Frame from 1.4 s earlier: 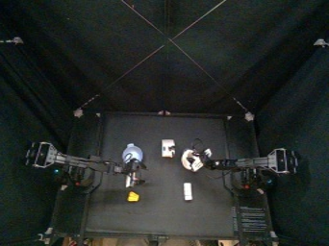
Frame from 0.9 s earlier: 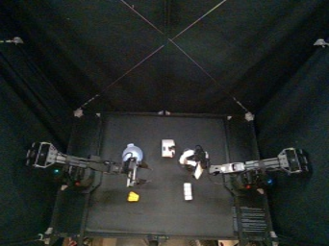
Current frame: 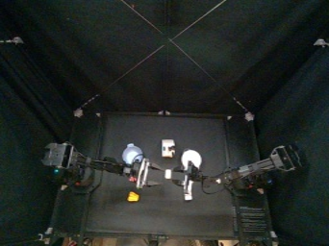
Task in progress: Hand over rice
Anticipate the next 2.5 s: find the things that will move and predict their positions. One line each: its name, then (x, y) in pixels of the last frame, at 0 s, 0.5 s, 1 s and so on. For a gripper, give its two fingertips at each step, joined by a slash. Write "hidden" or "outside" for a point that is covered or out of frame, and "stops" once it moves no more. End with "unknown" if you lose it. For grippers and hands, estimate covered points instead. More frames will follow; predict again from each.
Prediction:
right gripper: (170, 171)/(169, 179) (168, 173)/(167, 181) (167, 173)/(167, 181) (169, 172)/(169, 182) (170, 171)/(171, 183) (172, 171)/(173, 184)

